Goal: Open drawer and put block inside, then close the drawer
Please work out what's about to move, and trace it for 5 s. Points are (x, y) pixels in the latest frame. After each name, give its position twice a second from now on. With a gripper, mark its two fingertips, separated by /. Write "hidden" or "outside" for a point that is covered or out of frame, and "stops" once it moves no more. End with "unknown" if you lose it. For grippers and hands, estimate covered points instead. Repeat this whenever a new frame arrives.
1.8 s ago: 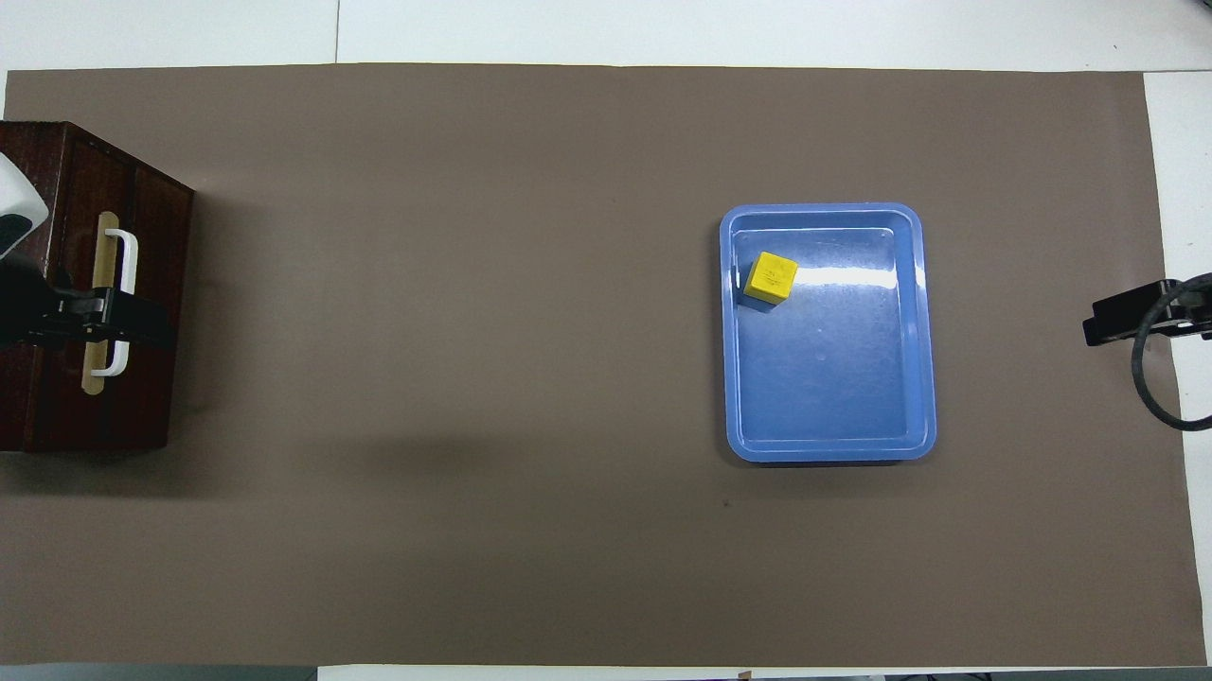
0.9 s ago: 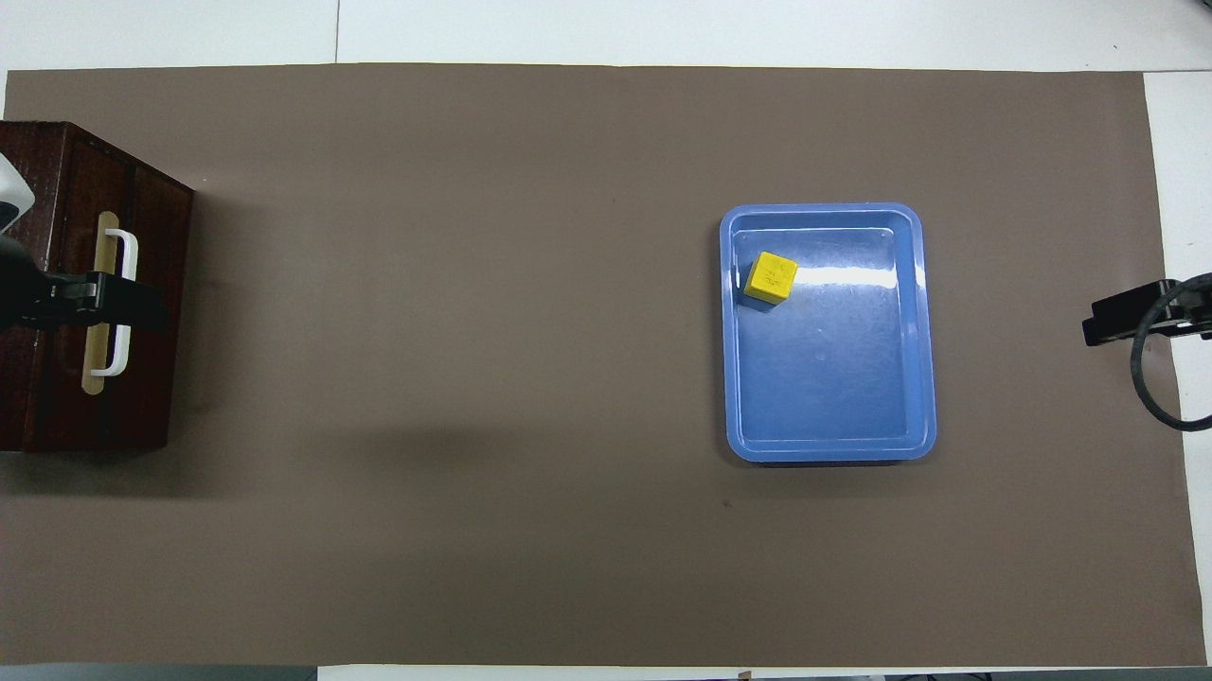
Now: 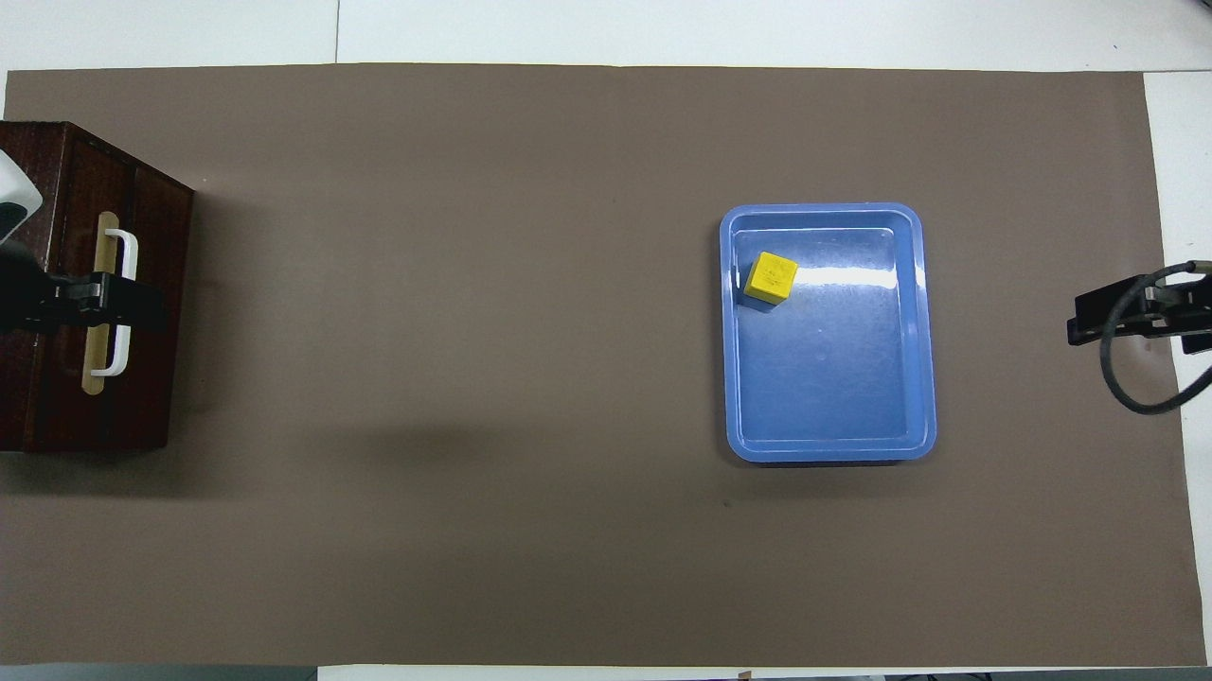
yellow block: (771, 278) (771, 278) (771, 278) (771, 278) (771, 278) (771, 278) (771, 278) (771, 278) (771, 278) (766, 262) (725, 248)
wooden drawer with white handle: (53, 295) (53, 295) (53, 295) (53, 295) (53, 295) (53, 295) (53, 295) (75, 293) (104, 291) (125, 291) (136, 291)
robot's left gripper: (144, 311)/(38, 313) (165, 273)/(65, 265) (187, 266)/(94, 254) (181, 279)/(91, 268) (182, 281)/(93, 269) (197, 292)/(111, 280) (206, 291)/(121, 278) (255, 289)/(173, 270) (313, 286)/(233, 265) (315, 279)/(234, 258) (320, 234)/(231, 240)
robot's right gripper: (1137, 353)/(1038, 328) (998, 355)/(944, 283) (870, 288)/(873, 207) (822, 308)/(825, 239) (806, 296)/(812, 230) (781, 300)/(788, 235) (778, 298)/(785, 232) (775, 299)/(783, 234) (771, 295)/(777, 247) (770, 281)/(775, 243) (751, 263)/(753, 219)

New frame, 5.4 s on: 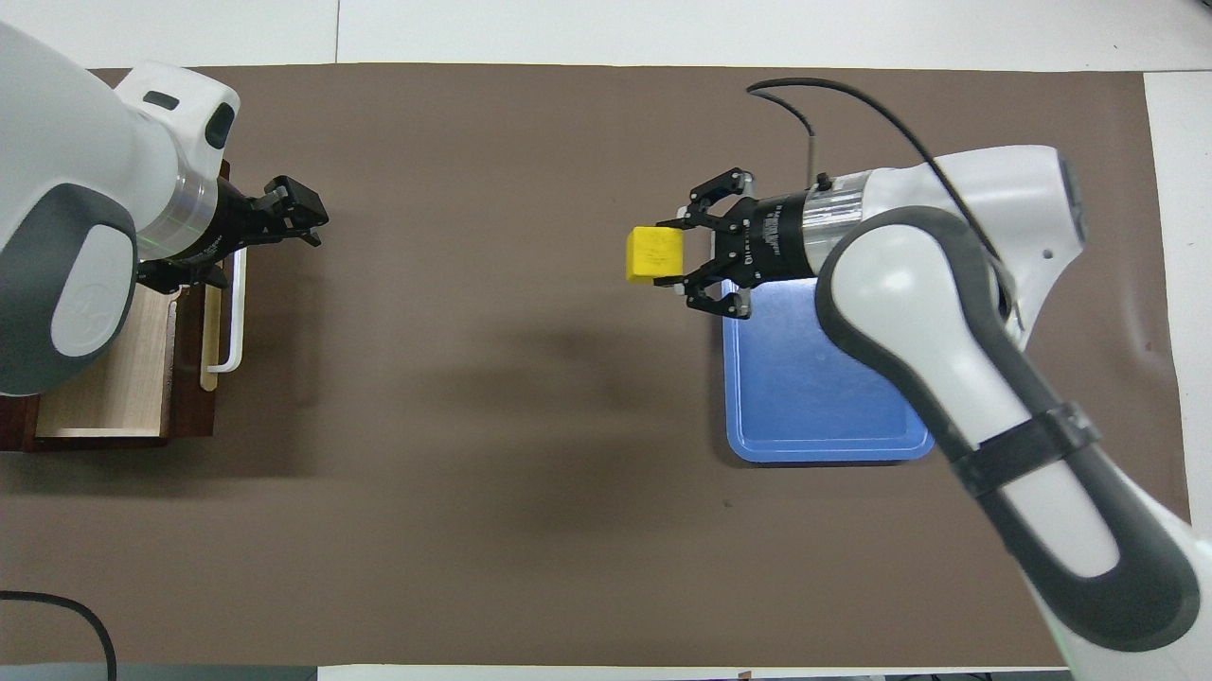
yellow block: (653, 253) (528, 314) (503, 337) (495, 340) (496, 339) (496, 339) (496, 339) (495, 339) (469, 319) (245, 293) (80, 283)
robot's left gripper: (300, 237)/(223, 292) (322, 229)/(303, 321) (359, 221)/(351, 313) (418, 243)/(417, 330) (460, 269)/(465, 353) (477, 301)/(481, 384) (477, 317)/(479, 366) (476, 315)/(478, 363) (435, 285)/(437, 335) (203, 246)/(198, 301) (39, 257)/(25, 311)
robot's right gripper: (617, 291)/(617, 242) (526, 341)/(528, 293) (505, 369)/(505, 321) (503, 366)/(503, 318) (501, 364)/(502, 316) (502, 364)/(502, 315) (501, 367)/(501, 319) (501, 365)/(501, 316) (524, 369)/(525, 286) (785, 292)/(767, 205) (991, 307)/(912, 266)

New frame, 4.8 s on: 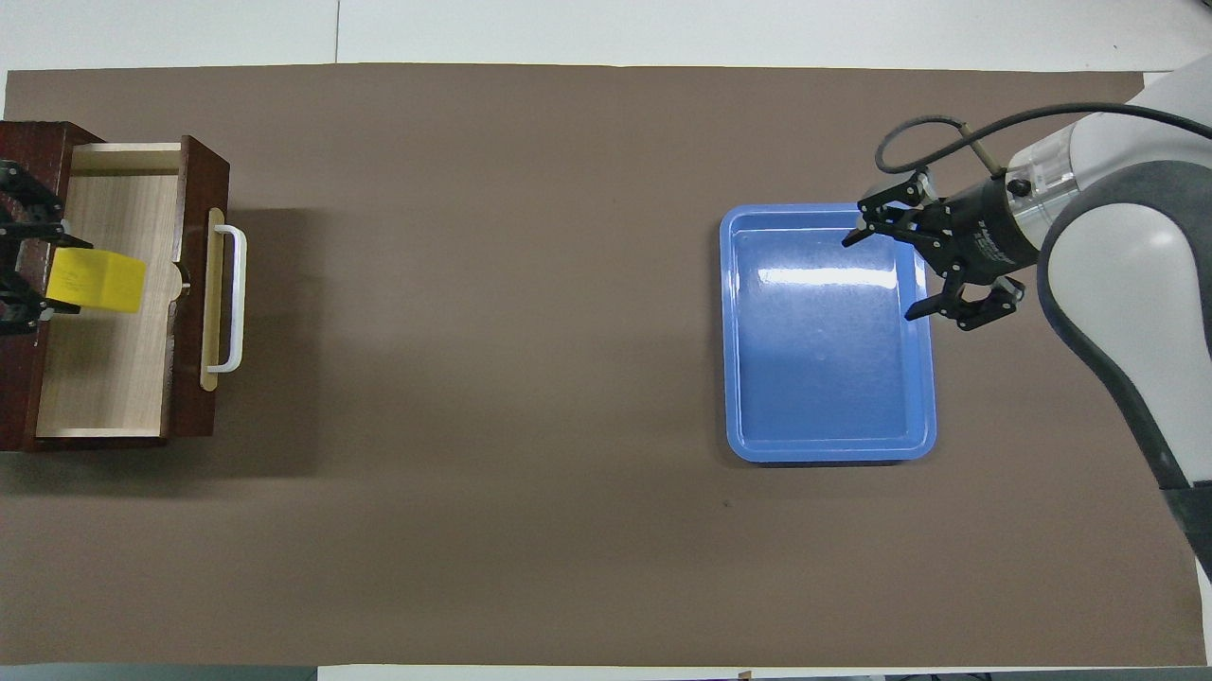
yellow block: (97, 280) (61, 286) (125, 269) (145, 281) (150, 286) (150, 286) hidden hidden hidden hidden hidden
wooden drawer with white handle: (136, 291) (136, 291) (136, 291) (136, 291) (136, 291) (136, 291) (136, 291) (128, 293) (59, 295) stops
robot's left gripper: (76, 250)/(66, 304) (90, 252)/(76, 301) (110, 247)/(108, 293) (136, 263)/(133, 308) (125, 225)/(119, 306) (219, 237)/(209, 320) (210, 270)/(195, 348) (166, 264)/(152, 342) (81, 262)/(64, 340) (88, 243)/(70, 325) (134, 257)/(76, 338)
robot's right gripper: (907, 307)/(850, 242) (1106, 304)/(1005, 296) (1161, 350)/(1055, 352) (1165, 353)/(1060, 356) (1190, 350)/(1080, 353) (1198, 339)/(1086, 343) (1200, 338)/(1087, 342) (1200, 338)/(1088, 342) (1197, 336)/(1086, 339) (1197, 331)/(1085, 334) (1186, 327)/(1077, 330)

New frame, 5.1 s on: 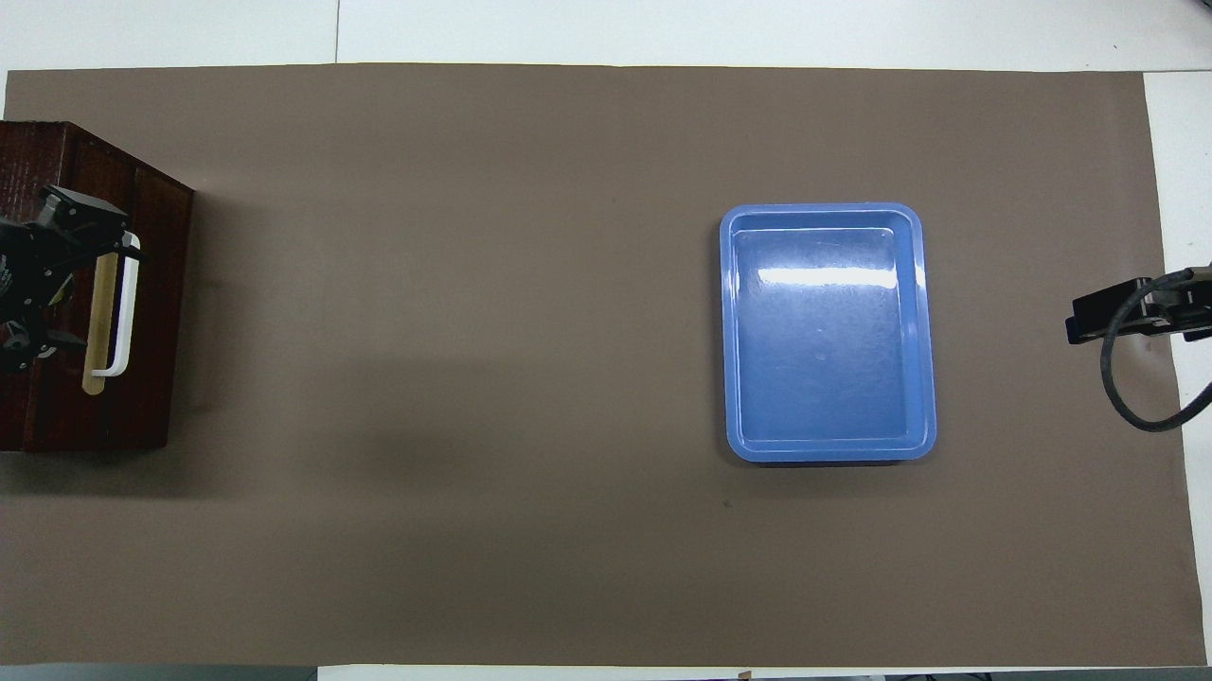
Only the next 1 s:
robot's left gripper: (138, 278)/(64, 350) (120, 325)/(23, 360) (134, 327)/(36, 355)

